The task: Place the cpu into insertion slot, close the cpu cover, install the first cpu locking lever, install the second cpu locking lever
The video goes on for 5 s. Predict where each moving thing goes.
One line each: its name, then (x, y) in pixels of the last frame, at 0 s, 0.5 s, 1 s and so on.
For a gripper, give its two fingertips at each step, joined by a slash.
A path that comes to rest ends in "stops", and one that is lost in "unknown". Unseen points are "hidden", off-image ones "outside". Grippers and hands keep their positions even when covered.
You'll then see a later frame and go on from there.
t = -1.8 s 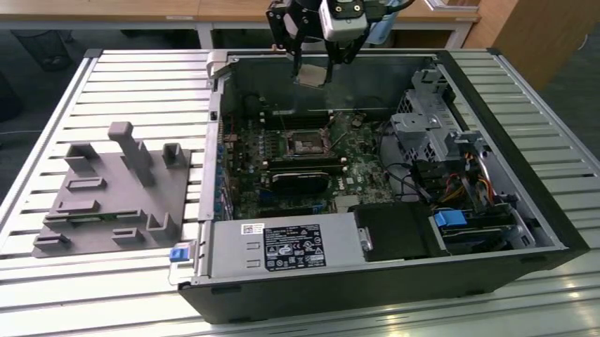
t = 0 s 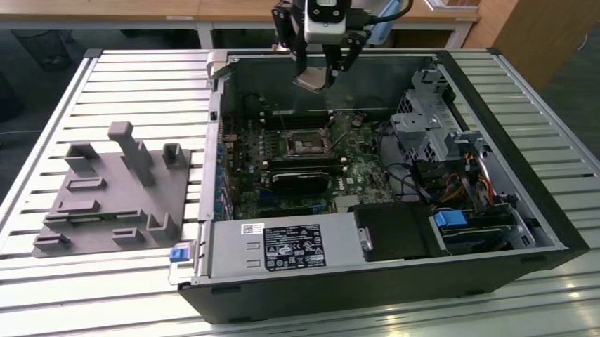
gripper: (326, 95)/(303, 84) (327, 97)/(304, 85) (326, 98)/(305, 85) (326, 100)/(307, 86) (326, 101)/(308, 86) (326, 102)/(309, 87) (325, 103)/(310, 87) stops

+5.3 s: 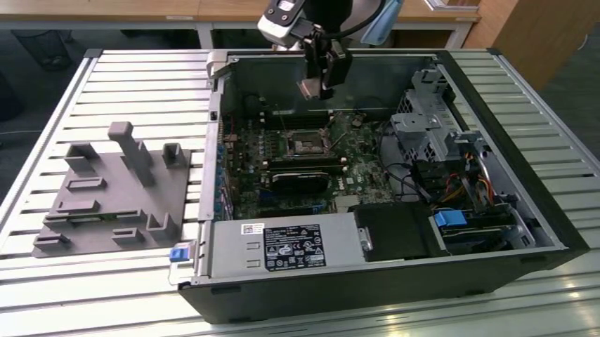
silver CPU chip: (314, 87) (314, 89) (313, 91) (313, 93) (313, 95) (313, 96) stops
gripper: (323, 108)/(313, 90) (323, 109)/(313, 92) (323, 111)/(313, 94) (322, 113)/(313, 95) (321, 116)/(314, 97) (320, 118)/(315, 99) stops

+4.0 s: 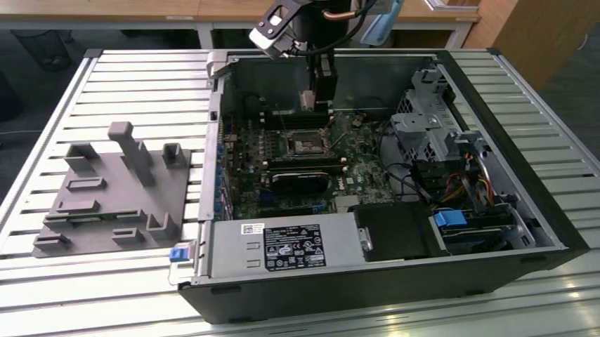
silver CPU chip: (312, 99) (312, 100) (312, 101) (312, 102) (312, 102) (312, 103) (312, 103) (311, 106) (311, 109) stops
gripper: (319, 120)/(316, 102) (319, 121)/(316, 103) (319, 122)/(315, 104) (319, 123)/(315, 104) (319, 123)/(315, 105) (319, 123)/(315, 105) (319, 123)/(315, 105) (318, 125)/(315, 107) (318, 128)/(314, 110) stops

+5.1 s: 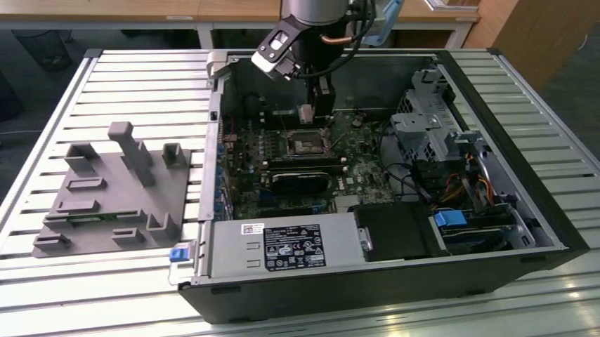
silver CPU chip: (310, 113) (310, 115) (310, 117) (310, 120) (309, 122) (309, 124) stops
gripper: (318, 132)/(313, 114) (317, 133)/(313, 115) (317, 135)/(313, 117) (317, 138)/(313, 120) (316, 140)/(312, 123) (316, 142)/(312, 124) stops

